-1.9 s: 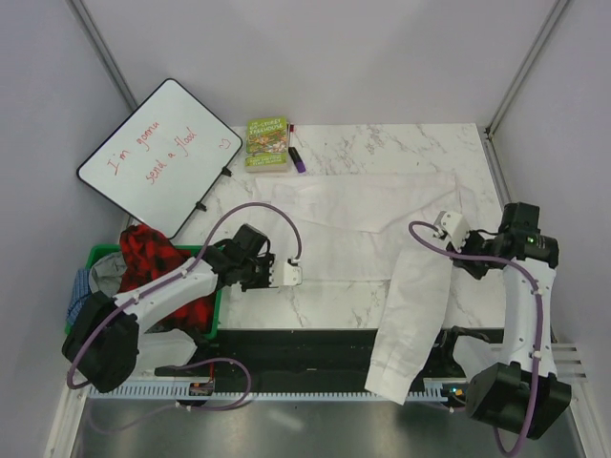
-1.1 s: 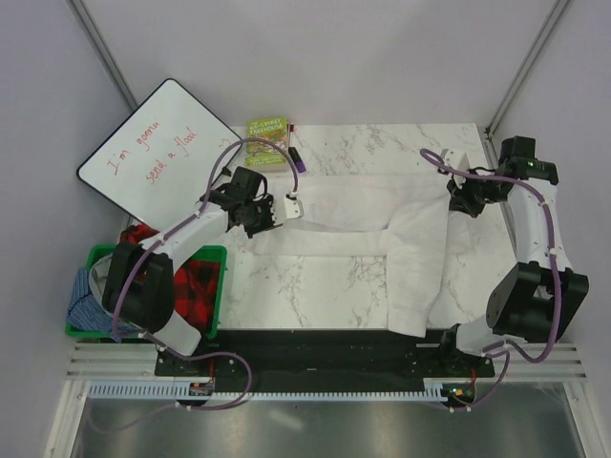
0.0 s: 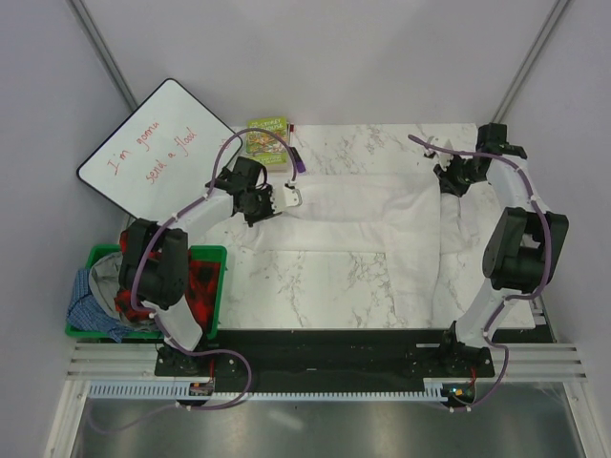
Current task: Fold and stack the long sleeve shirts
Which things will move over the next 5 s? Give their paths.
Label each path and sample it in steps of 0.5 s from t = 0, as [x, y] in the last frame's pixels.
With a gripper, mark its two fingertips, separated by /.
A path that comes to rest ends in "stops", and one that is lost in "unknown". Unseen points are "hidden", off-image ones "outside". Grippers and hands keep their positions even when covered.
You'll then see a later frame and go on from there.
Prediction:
white long sleeve shirt: [376, 223] [372, 224] [372, 224] [372, 224] [372, 226] [372, 236] stops
robot's left gripper: [266, 218]/[266, 218] [256, 204]/[261, 215] [250, 216]/[260, 229] [249, 228]/[257, 236] [250, 240]/[250, 240] [247, 249]/[247, 249] [247, 219]/[254, 225] [252, 222]/[261, 230] [253, 220]/[261, 228] [258, 224]/[263, 229] [261, 226]/[261, 226]
robot's right gripper: [439, 190]/[439, 190] [471, 198]/[490, 187] [454, 236]/[465, 234] [457, 245]/[460, 245] [462, 257]/[462, 257] [463, 273]/[463, 273] [475, 246]/[485, 244] [454, 229]/[466, 228] [442, 216]/[453, 214] [440, 213]/[443, 213] [442, 206]/[442, 206]

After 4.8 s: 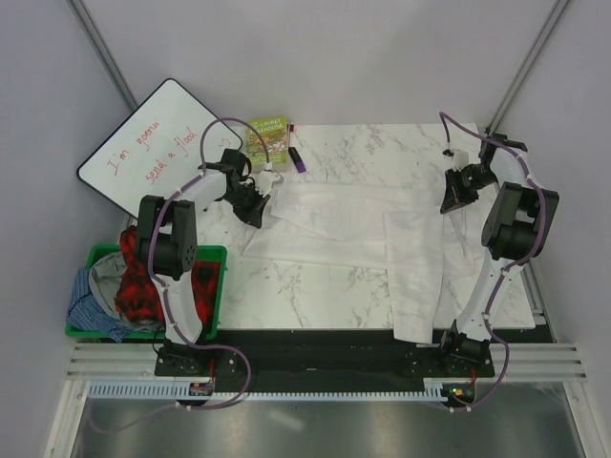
robot's left gripper: [261, 226]/[261, 226] [259, 222]/[259, 222] [258, 221]/[266, 229] [260, 227]/[263, 231] [258, 229]/[263, 234] [259, 232]/[259, 232] [253, 226]/[259, 233] [258, 214]/[267, 228] [256, 235]/[266, 248] stops
robot's right gripper: [441, 211]/[441, 211] [442, 199]/[442, 199] [442, 200]/[442, 200] [442, 200]/[442, 200] [442, 200]/[442, 200] [442, 200]/[442, 200] [439, 202]/[447, 201] [431, 260]/[434, 249] [404, 310]/[397, 295] [406, 321]/[396, 308] [381, 301]/[381, 301]

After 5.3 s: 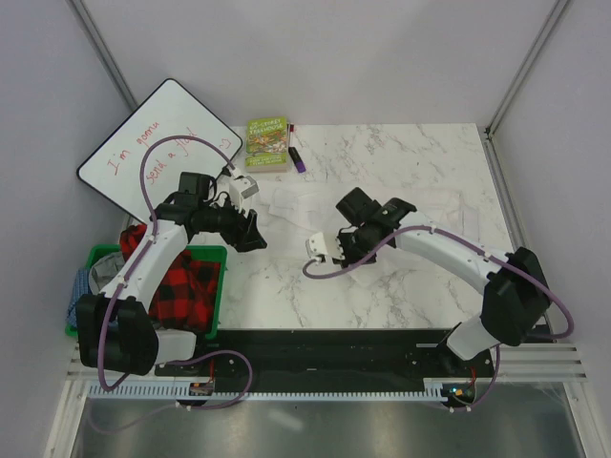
robot's left gripper: [254, 231]/[266, 244] [252, 227]/[266, 236] [249, 230]/[263, 237] [255, 227]/[267, 231] [280, 226]/[294, 229] [282, 225]/[295, 228] [282, 224]/[296, 227] [282, 225]/[295, 228] [283, 228]/[296, 231] [291, 229]/[302, 231] [296, 231]/[305, 233]
robot's right gripper: [351, 263]/[351, 263] [323, 223]/[323, 223] [309, 208]/[309, 208] [322, 195]/[332, 185] [373, 192]/[380, 186] [365, 204]/[369, 196] [360, 210]/[362, 205] [365, 202]/[365, 202] [371, 195]/[371, 195] stops

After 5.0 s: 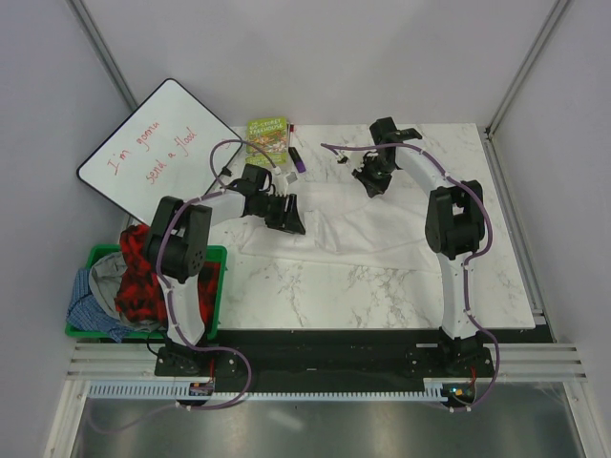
robot's left gripper: [296, 231]/[305, 233] [301, 228]/[301, 228] [294, 233]/[294, 233] [293, 235]/[293, 235] [293, 235]/[293, 235] [292, 235]/[292, 235] [285, 234]/[285, 234] [283, 230]/[283, 230] [262, 216]/[273, 219] [257, 229]/[263, 238] [276, 248]/[278, 263]
robot's right gripper: [370, 196]/[370, 196] [371, 196]/[371, 196] [370, 200]/[373, 194] [356, 211]/[358, 203] [352, 216]/[353, 211] [358, 209]/[358, 209] [367, 195]/[367, 195] [386, 186]/[386, 185] [399, 209]/[399, 209] [394, 193]/[401, 186] [442, 227]/[447, 225]

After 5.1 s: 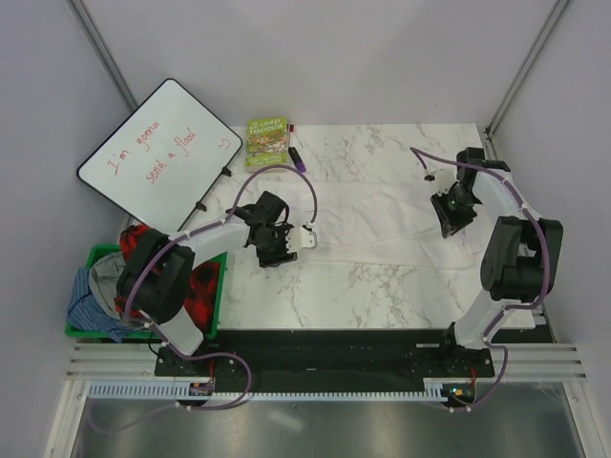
white long sleeve shirt: [363, 223] [362, 216] [361, 209] [360, 210] [362, 241] [358, 243] [346, 234] [343, 229] stops
robot's left gripper: [276, 250]/[277, 265] [272, 253]/[273, 269] [285, 255]/[286, 271] [298, 265]/[299, 268] [353, 324]/[352, 337] [291, 235]/[298, 243] [270, 240]/[279, 246] [261, 222]/[277, 246] [281, 252]/[278, 286] [293, 290]/[282, 316] [302, 290]/[294, 306]
robot's right gripper: [443, 236]/[448, 234] [444, 228]/[448, 226] [423, 163]/[429, 159] [452, 175]/[461, 171] [451, 199]/[459, 198] [419, 200]/[426, 198] [372, 168]/[378, 163] [398, 138]/[415, 126] [391, 240]/[400, 209] [401, 309]/[394, 283] [383, 307]/[375, 293]

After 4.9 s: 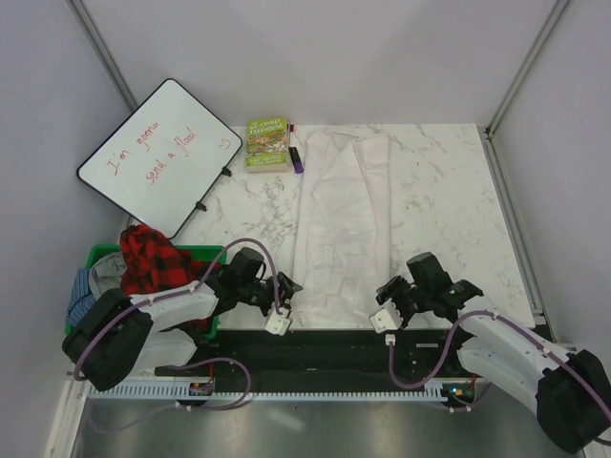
white long sleeve shirt: [343, 229] [343, 238] [343, 236] [343, 219] [344, 207] stops
robot's left gripper: [302, 289]/[293, 306] [304, 316]/[304, 316] [305, 313]/[305, 313] [316, 233]/[316, 233] [308, 213]/[308, 213] [305, 206]/[305, 214] [279, 191]/[287, 200] [306, 221]/[310, 226] [320, 198]/[326, 203] [303, 190]/[313, 197] [326, 263]/[337, 263]
robot's right gripper: [384, 307]/[376, 293] [376, 310]/[376, 310] [379, 303]/[379, 303] [376, 231]/[376, 231] [374, 216]/[374, 216] [379, 215]/[378, 209] [389, 199]/[393, 194] [369, 223]/[370, 223] [362, 199]/[364, 198] [366, 191]/[373, 188] [344, 246]/[355, 253]

